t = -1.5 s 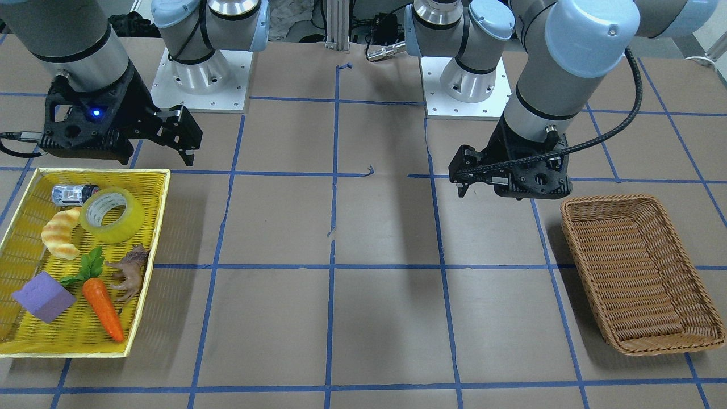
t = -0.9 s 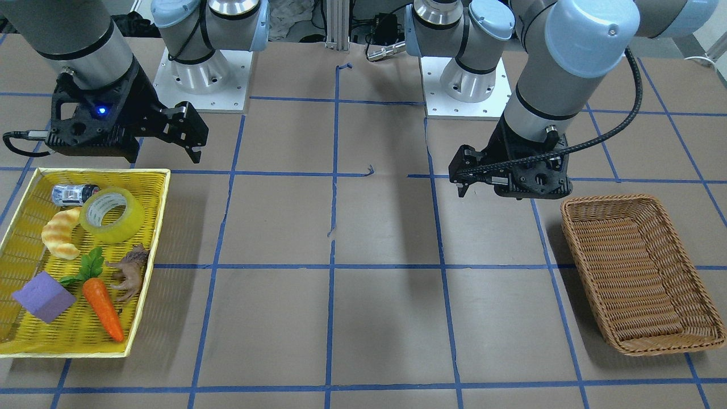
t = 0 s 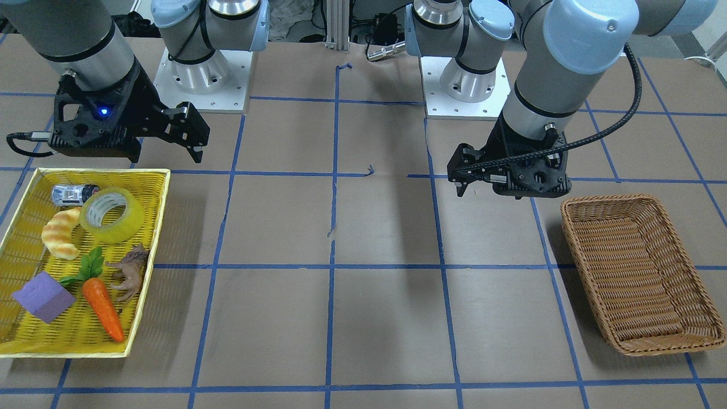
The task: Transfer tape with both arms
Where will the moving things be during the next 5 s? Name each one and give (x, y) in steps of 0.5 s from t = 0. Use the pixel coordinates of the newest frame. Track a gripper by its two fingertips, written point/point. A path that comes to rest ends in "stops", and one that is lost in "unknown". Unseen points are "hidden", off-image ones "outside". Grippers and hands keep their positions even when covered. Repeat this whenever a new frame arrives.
yellow tape roll: (111, 215) (111, 215) (111, 215) (111, 215) (111, 215) (111, 215) (111, 215) (116, 213) (130, 207) (144, 201) (241, 217)
robot's right gripper: (198, 158)/(141, 158) (197, 158)/(141, 157) (193, 159)/(135, 158) (130, 182)/(78, 172) (122, 220)/(83, 205) (141, 226)/(106, 208) (147, 223)/(117, 208) (140, 220)/(127, 213) (120, 217)/(112, 212) (160, 215)/(152, 209) (288, 232)/(280, 227)

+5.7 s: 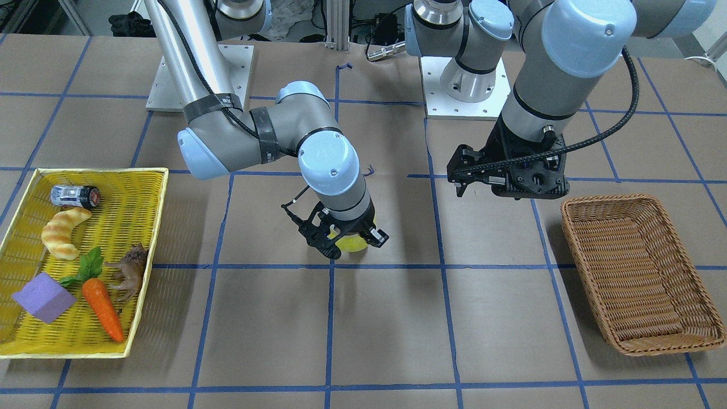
yellow tape roll: (352, 231) (361, 231) (362, 233) (362, 235) (362, 236) (361, 235) (360, 233) (359, 232) (359, 232) (381, 234) (461, 241)
robot's left gripper: (513, 195)/(461, 193) (509, 196)/(457, 193) (494, 196)/(443, 192) (433, 200)/(386, 193) (412, 223)/(371, 216) (417, 249)/(377, 245) (403, 247)/(364, 246) (393, 238)/(353, 236) (395, 235)/(359, 232) (390, 239)/(382, 238) (452, 257)/(442, 257)
robot's right gripper: (374, 237)/(367, 231) (383, 239)/(366, 226) (339, 245)/(305, 222) (236, 216)/(188, 208) (201, 177)/(146, 176) stops

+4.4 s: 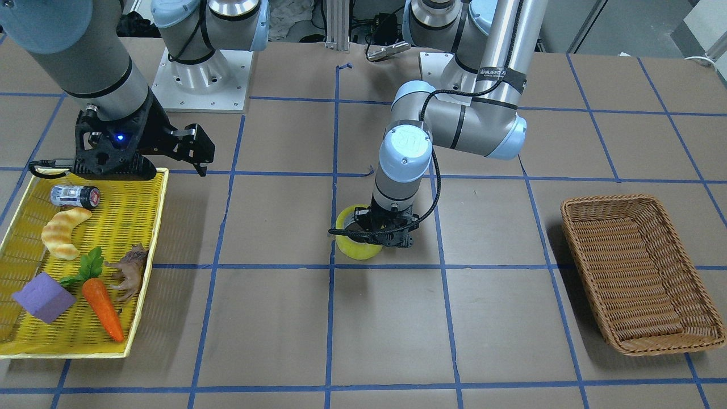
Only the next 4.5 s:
yellow tape roll: (360, 232) (440, 239) (520, 247) (578, 252) (602, 254) (618, 256) stops
robot's left gripper: (387, 237)/(375, 236) (430, 252)/(420, 251) (524, 264)/(514, 263) (629, 250)/(618, 249) (661, 247)/(650, 245) (651, 269)/(634, 265) (695, 274)/(646, 264) (614, 260)/(564, 257) (523, 211)/(473, 210) (518, 177)/(466, 176)

